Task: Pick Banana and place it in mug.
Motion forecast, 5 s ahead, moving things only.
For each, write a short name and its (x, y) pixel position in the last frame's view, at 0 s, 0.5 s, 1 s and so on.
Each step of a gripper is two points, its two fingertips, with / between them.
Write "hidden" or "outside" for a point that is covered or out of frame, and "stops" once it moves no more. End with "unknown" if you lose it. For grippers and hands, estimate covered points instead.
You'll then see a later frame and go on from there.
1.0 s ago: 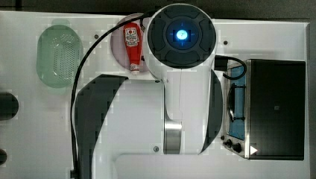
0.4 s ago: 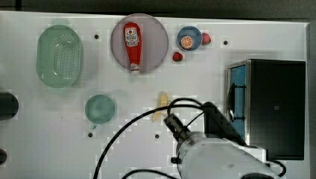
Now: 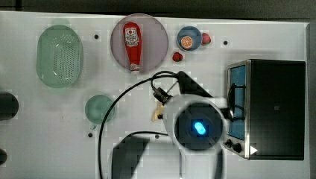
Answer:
peeled yellow banana: (161, 106) hidden hidden (161, 106) hidden (169, 103) (150, 105) (125, 108) (99, 111) hidden hidden
gripper: (186, 117)/(164, 98) (173, 122)/(153, 116) (174, 112)/(154, 109) (173, 112)/(161, 110) (169, 108)/(160, 107) (179, 109)/(168, 107) (177, 102)/(166, 101) (136, 118)/(124, 115) (91, 118)/(81, 115) (98, 113)/(90, 109) (111, 124)/(96, 115)

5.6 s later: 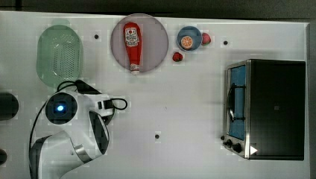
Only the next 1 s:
gripper: (104, 115)/(84, 102) (127, 110)/(107, 89) (181, 115)/(163, 83)

